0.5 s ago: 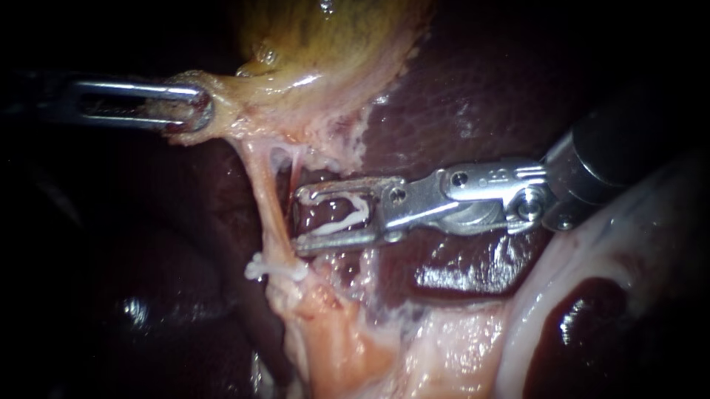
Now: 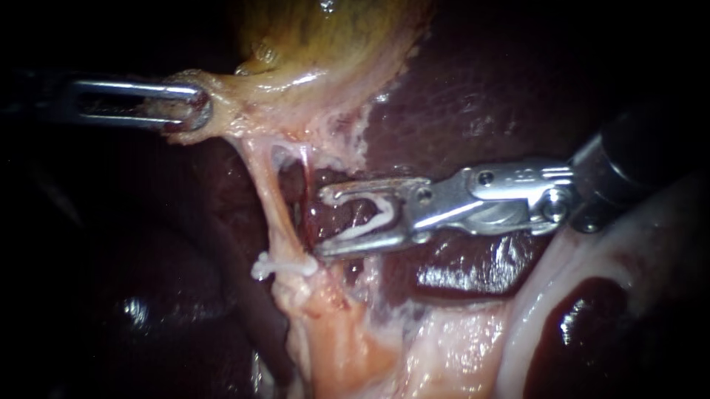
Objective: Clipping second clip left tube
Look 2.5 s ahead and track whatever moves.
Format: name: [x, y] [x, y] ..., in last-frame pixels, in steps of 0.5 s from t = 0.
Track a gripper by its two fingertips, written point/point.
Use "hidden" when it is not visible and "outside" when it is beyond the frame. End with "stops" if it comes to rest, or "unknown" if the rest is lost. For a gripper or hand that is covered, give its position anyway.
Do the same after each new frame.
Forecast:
white surgical clip: [362, 216] [404, 234] [352, 244] [330, 240] [301, 247] [283, 266]
right gripper: [321, 194]/[315, 250] [357, 207]/[356, 274] [306, 221]/[303, 287] [290, 217]/[285, 278] [260, 224]/[254, 284] [236, 246]/[235, 307]

